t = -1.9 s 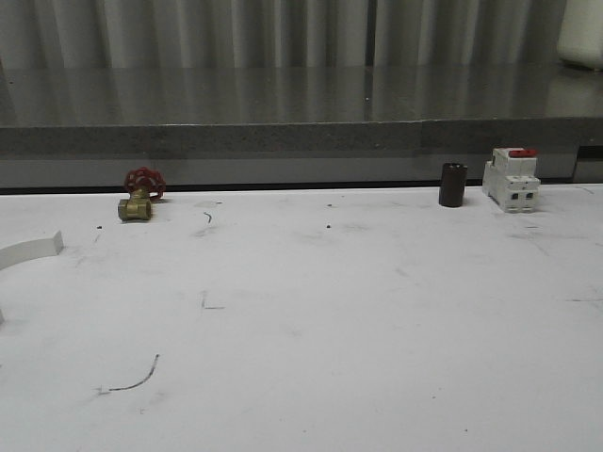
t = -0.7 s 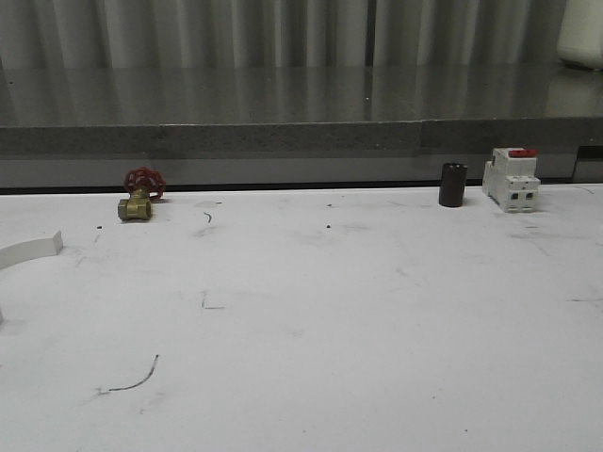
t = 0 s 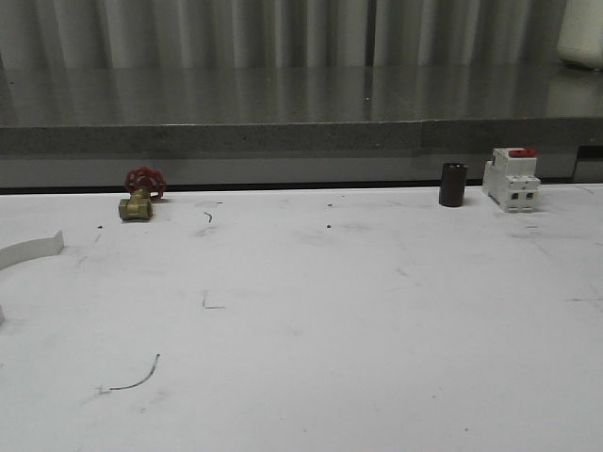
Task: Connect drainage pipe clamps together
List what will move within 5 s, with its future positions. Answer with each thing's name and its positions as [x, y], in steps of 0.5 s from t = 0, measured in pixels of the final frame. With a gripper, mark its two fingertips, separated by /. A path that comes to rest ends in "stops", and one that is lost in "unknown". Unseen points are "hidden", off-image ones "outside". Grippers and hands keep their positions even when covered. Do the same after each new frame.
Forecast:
white half-ring pipe clamp: [11, 267] [11, 267] [11, 267] [11, 267] [12, 268] [13, 268] [14, 268] [17, 268] [39, 232] [173, 215] [212, 243]
robot's left gripper: outside outside outside outside outside outside outside outside outside [128, 197]/[146, 193] [169, 241]/[187, 236]

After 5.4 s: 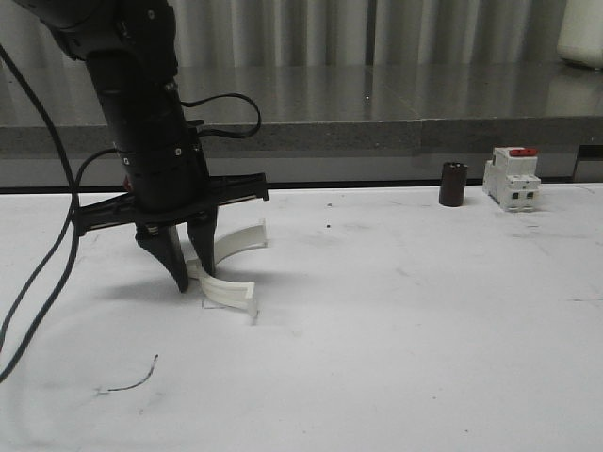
robot's left gripper: [176, 250]/[194, 247] [163, 250]/[213, 240] [149, 162]/[206, 159] [21, 37]/[25, 37] outside stops

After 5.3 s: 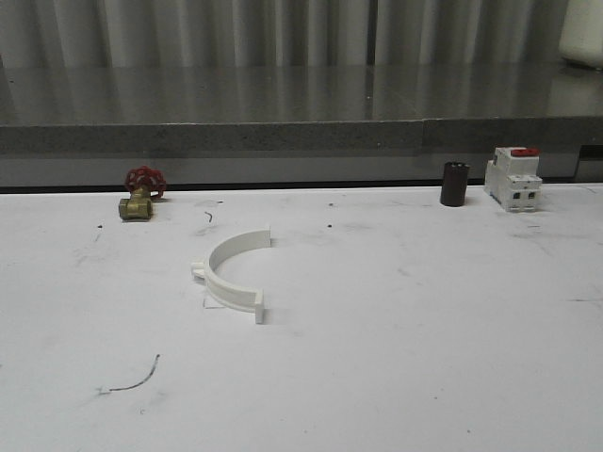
white half-ring pipe clamp: hidden hidden hidden [594, 192] [415, 207] [330, 210] [304, 243] [307, 261] [307, 273] stops
robot's right gripper: outside outside outside outside [422, 217]/[446, 217] [356, 218]/[380, 221] [328, 258]/[350, 260] [330, 264]/[353, 266] [330, 281]/[352, 283] stops

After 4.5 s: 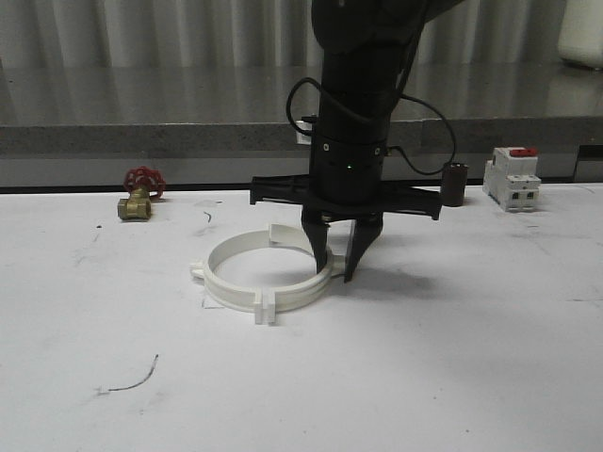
robot's right gripper: [328, 281]/[350, 283] [326, 281]/[349, 283] [320, 280]/[350, 284] [308, 275]/[358, 283] [347, 186]/[353, 187] [492, 111]/[492, 111] outside outside stops

